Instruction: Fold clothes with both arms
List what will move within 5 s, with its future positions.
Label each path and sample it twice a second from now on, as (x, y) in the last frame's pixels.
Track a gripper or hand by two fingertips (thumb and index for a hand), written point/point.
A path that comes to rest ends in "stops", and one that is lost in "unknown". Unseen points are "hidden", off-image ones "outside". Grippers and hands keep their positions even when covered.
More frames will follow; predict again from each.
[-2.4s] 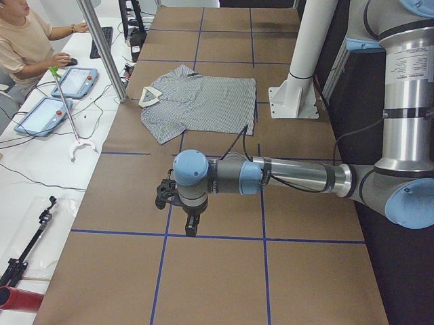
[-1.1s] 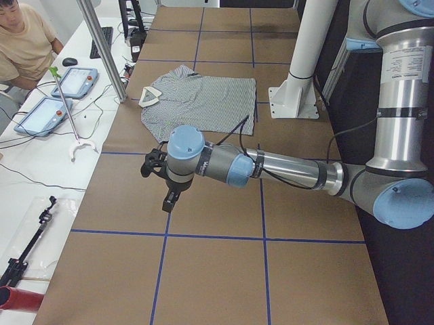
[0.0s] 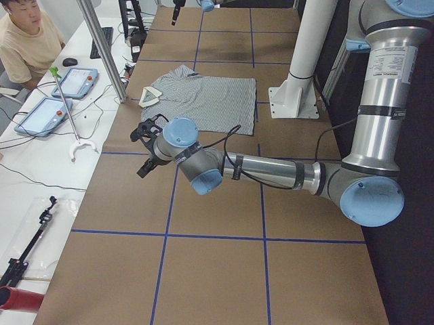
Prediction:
hand on the left: (35, 84)/(37, 88) (33, 86)/(35, 90) (32, 87)/(34, 91) (31, 89)/(33, 93) (31, 89)/(32, 93) (31, 89)/(32, 93) (29, 90)/(31, 94) (28, 91)/(29, 96) (25, 91)/(27, 96) (23, 91)/(24, 97) (19, 91)/(20, 97)
robot's right gripper: (174, 27)/(176, 21) (172, 52)/(174, 47) (178, 66)/(180, 61) (180, 67)/(182, 63) (182, 68)/(183, 64) (183, 68)/(184, 64) (183, 68)/(184, 66) (181, 65)/(181, 65) (179, 70)/(179, 70) (173, 79)/(173, 79) (173, 83)/(174, 82)

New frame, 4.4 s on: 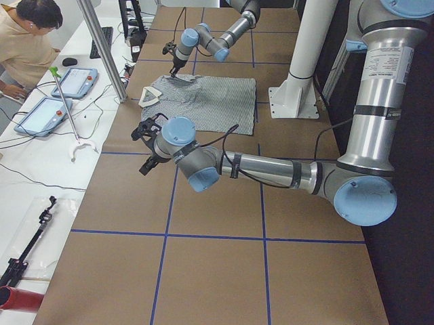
hand on the left: (24, 91)/(25, 97) (19, 91)/(21, 97) (25, 85)/(27, 89) (37, 73)/(41, 76) (50, 61)/(54, 62) stops
robot's left gripper: (145, 170)/(162, 153) (146, 170)/(162, 153) (146, 169)/(162, 152) (146, 159)/(158, 142) (149, 149)/(155, 136) (155, 145)/(158, 135) (158, 146)/(160, 137) (159, 146)/(162, 137) stops
robot's right gripper: (173, 78)/(174, 78) (173, 83)/(174, 82) (170, 83)/(174, 77) (169, 56)/(172, 48) (178, 32)/(178, 27) (183, 30)/(183, 25) stops

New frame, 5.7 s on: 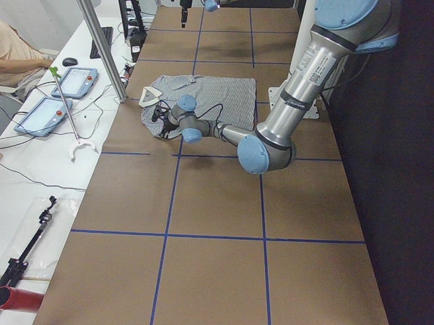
hand on the left: (50, 61)/(54, 62) (50, 60)/(54, 62) (50, 59)/(54, 61) (46, 53)/(50, 54) (41, 45)/(45, 44) (36, 37)/(41, 34) (31, 32)/(35, 30) (26, 28)/(30, 26) (21, 25)/(26, 23) (36, 43)/(41, 47) (52, 48)/(57, 50)
hand on the right: outside outside outside outside outside (37, 38)/(41, 37) (37, 37)/(42, 36) (37, 37)/(42, 36) (37, 36)/(42, 36) (40, 38)/(46, 38) (45, 44)/(50, 45)
robot's left gripper: (162, 135)/(162, 134) (167, 116)/(167, 116) (172, 107)/(172, 107) (175, 108)/(176, 102) (183, 112)/(187, 99) (202, 119)/(206, 106) (232, 126)/(232, 113) (244, 134)/(244, 125) (248, 136)/(248, 128) (248, 134)/(248, 129) (248, 130)/(248, 130)
robot's right gripper: (184, 30)/(183, 25) (184, 30)/(183, 25) (183, 30)/(183, 25) (182, 29)/(182, 24) (186, 36)/(187, 32) (218, 53)/(220, 50) (240, 65)/(242, 61) (242, 68)/(245, 63) stops

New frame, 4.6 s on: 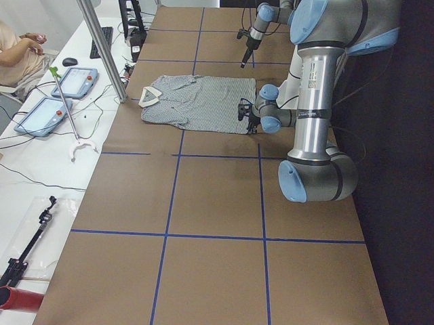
striped polo shirt: (199, 104) (199, 104) (199, 104) (199, 104) (199, 104) (199, 104) (200, 102) (203, 96) (199, 98) (196, 99) (194, 101)
hand on the left: (37, 45)/(43, 49) (53, 48)/(59, 50) (58, 46)/(63, 47) (61, 43)/(66, 44) (64, 41)/(68, 41) (65, 41)/(69, 41) (66, 39)/(71, 40) (68, 36)/(73, 37) stops
hand on the right: (41, 38)/(46, 38) (46, 44)/(51, 46) (54, 42)/(59, 43) (63, 37)/(67, 39) (72, 33)/(75, 35) (73, 32)/(76, 34) (73, 31)/(77, 33) (73, 30)/(77, 31) outside outside outside
robot's left gripper: (248, 134)/(248, 129) (248, 130)/(248, 130) (247, 130)/(247, 130) (245, 130)/(245, 130) (244, 129)/(244, 129) (243, 129)/(243, 129) (244, 126)/(244, 125) (257, 99)/(257, 99) (242, 88)/(242, 88) (201, 95)/(201, 95) (178, 103)/(178, 103)
robot's right gripper: (242, 69)/(245, 64) (243, 71)/(245, 66) (245, 75)/(247, 71) (248, 78)/(249, 74) (250, 82)/(251, 78) (250, 82)/(251, 80) (251, 78)/(251, 78) (254, 55)/(254, 55) (246, 44)/(246, 44) (209, 48)/(209, 48) (190, 58)/(190, 58)

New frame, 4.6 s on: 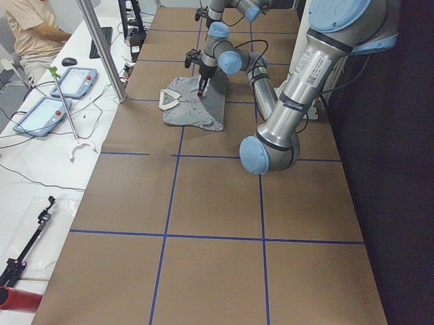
hand on the left: (68, 35)/(73, 37) (68, 35)/(73, 37) (68, 35)/(73, 37) (68, 35)/(73, 37) (68, 35)/(73, 37) (69, 35)/(74, 36) (69, 35)/(74, 36) (67, 33)/(72, 34) (64, 27)/(68, 28) (61, 22)/(65, 24) (54, 23)/(59, 26)
hand on the right: outside outside outside outside outside outside outside (70, 30)/(73, 32) (68, 26)/(71, 28) (65, 23)/(67, 26) (61, 24)/(60, 27)
robot's left gripper: (198, 96)/(198, 96) (176, 104)/(177, 104) (168, 115)/(168, 115) (166, 126)/(166, 125) (171, 123)/(174, 119) (192, 123)/(198, 110) (210, 126)/(212, 117) (213, 131)/(215, 124) stops
robot's right gripper: (206, 49)/(206, 49) (189, 59)/(189, 59) (181, 68)/(181, 68) (180, 71)/(180, 71) (178, 72)/(180, 67) (179, 62)/(181, 55) stops

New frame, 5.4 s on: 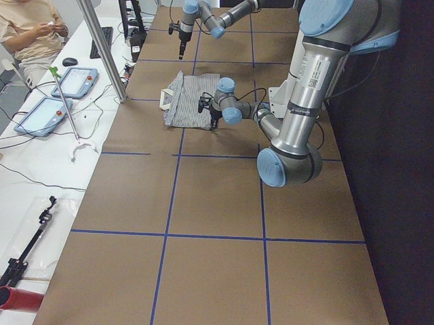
striped polo shirt: (192, 102) (192, 102) (191, 102) (186, 110) (179, 116) (175, 120) stops
hand on the left: (50, 24)/(54, 27) (50, 25)/(55, 27) (50, 26)/(55, 27) (50, 26)/(55, 27) (50, 26)/(55, 27) (50, 26)/(55, 28) (51, 26)/(55, 29) (51, 26)/(56, 30) (53, 29)/(57, 33) (55, 34)/(59, 38) (57, 39)/(61, 43)
hand on the right: (58, 25)/(55, 28) (59, 24)/(56, 27) (59, 24)/(56, 27) (59, 23)/(56, 26) (59, 23)/(55, 26) (58, 23)/(55, 26) (59, 24)/(56, 27) (59, 26)/(56, 29) (60, 29)/(57, 33) (61, 33)/(59, 37) (62, 38)/(61, 42)
robot's left gripper: (211, 130)/(212, 125) (213, 128)/(213, 127) (210, 128)/(210, 128) (182, 136)/(182, 136) (148, 142)/(148, 142) (138, 147)/(142, 143) (134, 146)/(143, 137) stops
robot's right gripper: (181, 61)/(183, 54) (181, 61)/(183, 54) (181, 61)/(183, 54) (181, 61)/(183, 54) (181, 61)/(183, 54) (180, 62)/(183, 55) (169, 76)/(176, 71) (167, 90)/(174, 86) (169, 95)/(176, 91) (172, 98)/(178, 94) (173, 96)/(175, 95)

